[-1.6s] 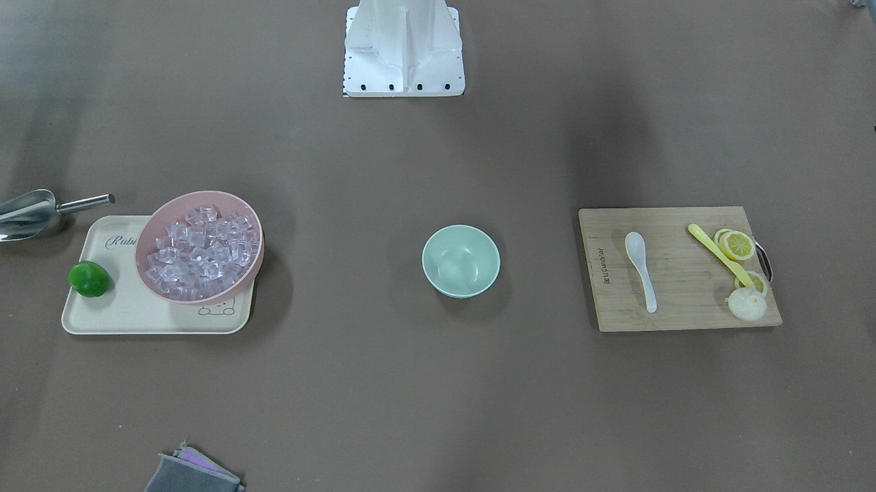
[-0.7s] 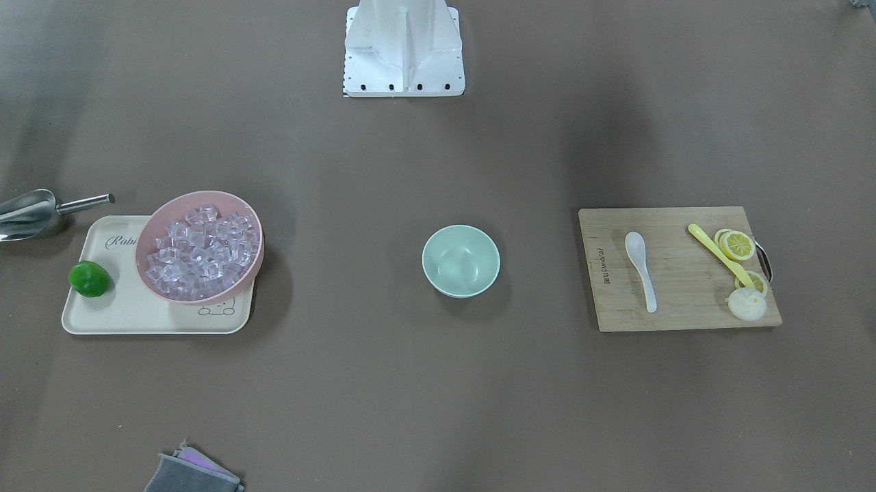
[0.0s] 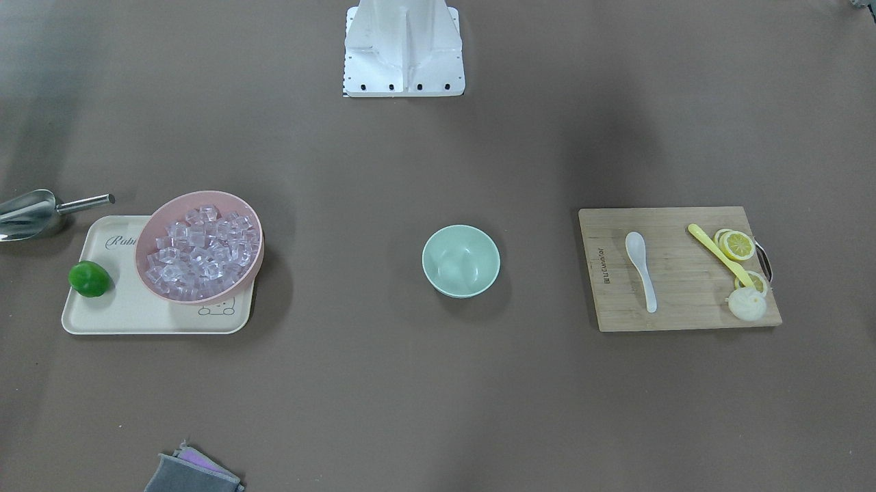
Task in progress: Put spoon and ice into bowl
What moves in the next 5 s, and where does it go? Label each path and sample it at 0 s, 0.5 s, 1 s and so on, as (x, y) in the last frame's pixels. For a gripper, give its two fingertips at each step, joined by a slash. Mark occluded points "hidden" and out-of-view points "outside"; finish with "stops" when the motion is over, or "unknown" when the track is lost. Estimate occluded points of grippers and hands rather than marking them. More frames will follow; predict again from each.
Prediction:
white spoon: (641, 269) (641, 269) (641, 269) (641, 269) (641, 269) (641, 269) (641, 269) (619, 268) (590, 267) (557, 267) (515, 270)
robot's left gripper: outside outside (874, 216)/(816, 197) (792, 233)/(740, 220) (733, 256)/(685, 253) (692, 268)/(649, 271) (664, 284)/(635, 285) (649, 287)/(640, 287) (628, 284)/(620, 285) (559, 283)/(551, 285) (496, 270)/(488, 273)
robot's right gripper: outside outside (0, 191)/outside (95, 205)/(30, 223) (169, 221)/(103, 227) (192, 224)/(127, 227) (195, 224)/(130, 226) (195, 225)/(130, 227) (197, 226)/(132, 229) (222, 240)/(160, 247) (237, 249)/(175, 258)

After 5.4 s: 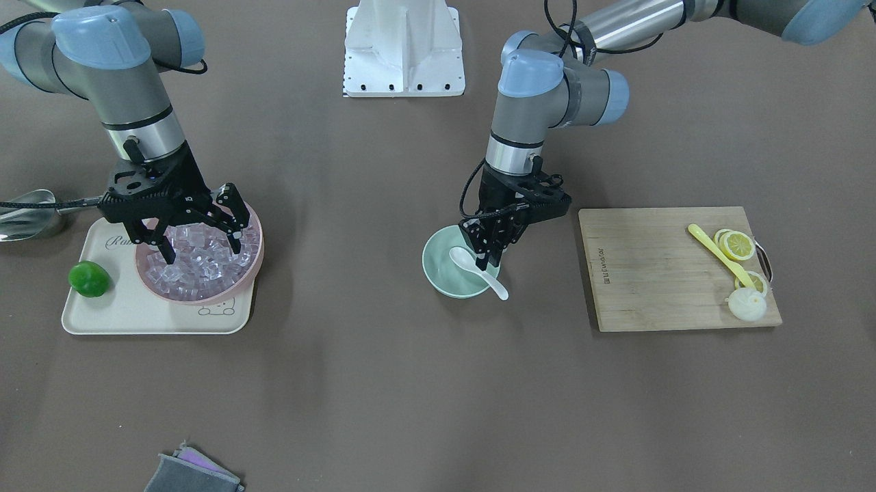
clear ice cube: (170, 272) (170, 272) (170, 272) (170, 272) (170, 272) (170, 272) (202, 268) (242, 264) (281, 259) (338, 256) (399, 253)
robot's left gripper: (491, 266)/(481, 269) (514, 243)/(471, 250) (618, 229)/(563, 227) (646, 231)/(591, 227) (648, 232)/(592, 228) (648, 232)/(592, 228) (649, 232)/(593, 228) (653, 232)/(597, 227) (763, 242)/(699, 228) outside/(869, 227) outside
robot's right gripper: (236, 253)/(176, 262) (233, 255)/(173, 263) (204, 259)/(144, 262) (186, 267)/(133, 265) (180, 275)/(148, 272) (184, 274)/(154, 271) (182, 274)/(164, 272) (203, 273)/(185, 273) (279, 263)/(262, 265) (362, 248)/(346, 251) (413, 253)/(397, 256)

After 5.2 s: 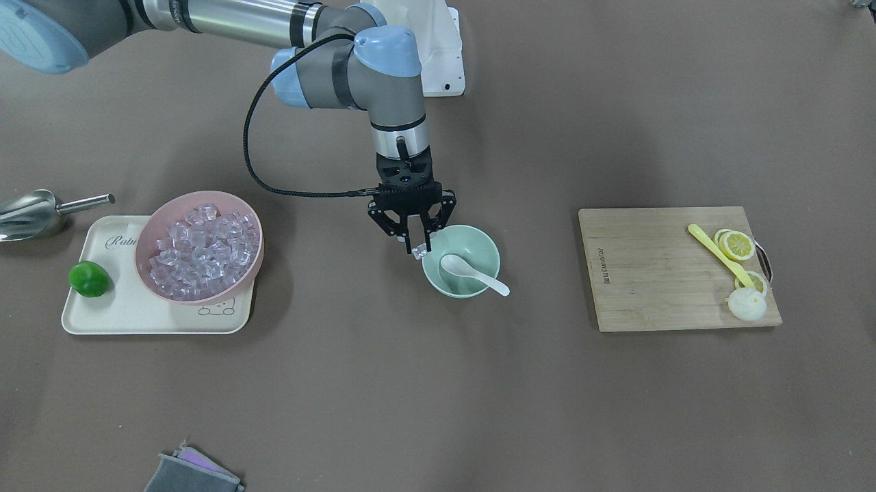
clear ice cube: (419, 251) (434, 256) (449, 261) stops
robot's right gripper: (426, 253)/(410, 255) (444, 247)/(429, 249) (448, 246)/(424, 248) (456, 249)/(404, 253) (386, 274)/(329, 280) (248, 245)/(180, 252) (69, 231)/outside outside outside outside outside

